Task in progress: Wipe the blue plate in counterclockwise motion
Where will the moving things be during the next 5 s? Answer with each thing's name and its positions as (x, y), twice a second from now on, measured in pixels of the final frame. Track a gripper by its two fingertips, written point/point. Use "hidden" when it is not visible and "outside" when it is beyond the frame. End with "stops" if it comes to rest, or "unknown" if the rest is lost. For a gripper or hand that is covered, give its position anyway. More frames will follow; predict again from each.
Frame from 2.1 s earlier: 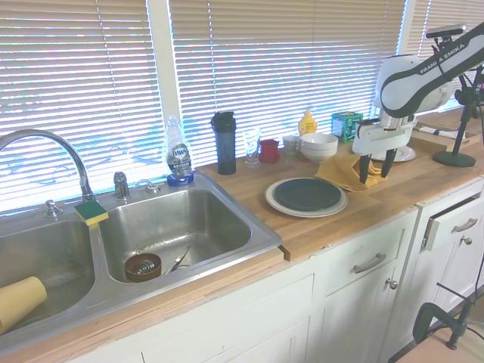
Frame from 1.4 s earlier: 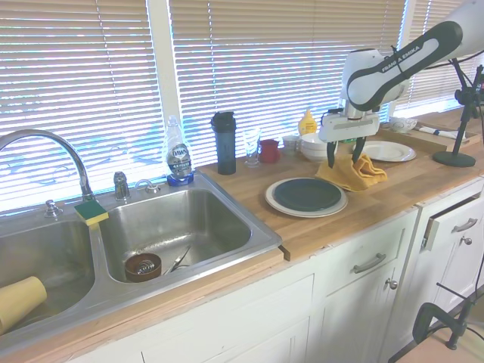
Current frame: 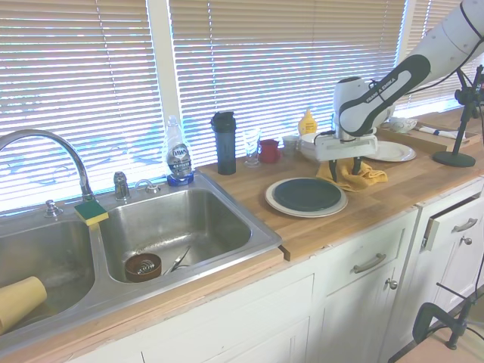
yellow cloth: (352, 173) (351, 174) (350, 174) (354, 169) (349, 160) (339, 149) (324, 164) (320, 179) (319, 186) stops
robot gripper: (336, 181)/(354, 176) (337, 181)/(350, 177) (339, 181)/(347, 178) (346, 168)/(354, 164) (346, 151)/(354, 147) (340, 135)/(348, 132) (325, 149)/(333, 145) (319, 169)/(327, 164) (317, 180)/(324, 176) (318, 184)/(324, 179) (323, 188)/(330, 183)

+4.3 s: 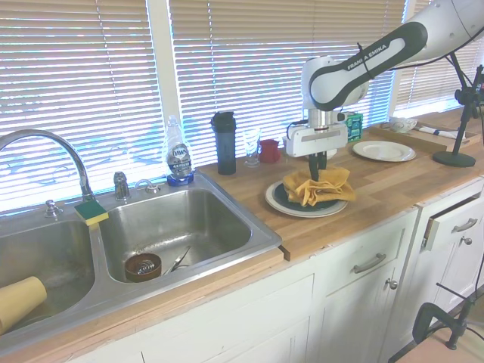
yellow cloth: (318, 187) (321, 188) (323, 189) (323, 190) (313, 188) (304, 186) (309, 186) (314, 186) (316, 185) (311, 184) (308, 174)
robot gripper: (315, 182)/(322, 178) (321, 186)/(328, 182) (327, 190)/(333, 185) (328, 193)/(335, 188) (314, 191)/(320, 185) (299, 188)/(306, 183) (309, 189)/(316, 184) (319, 190)/(326, 186) (324, 191)/(331, 185) (315, 185)/(322, 179) (311, 163)/(318, 157)

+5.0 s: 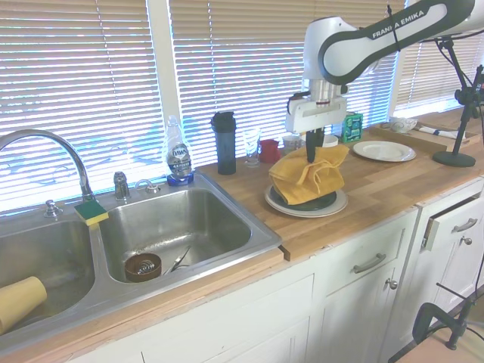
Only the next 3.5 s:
yellow cloth: (308, 174) (288, 164) (269, 153) (254, 156) (250, 166) (248, 178) (247, 183) (247, 184)
robot gripper: (311, 163)/(318, 157) (289, 149)/(297, 144) (268, 136)/(276, 131) (251, 139)/(258, 134) (245, 152)/(253, 147) (247, 173)/(253, 168) (247, 183)/(253, 179) (245, 183)/(254, 177)

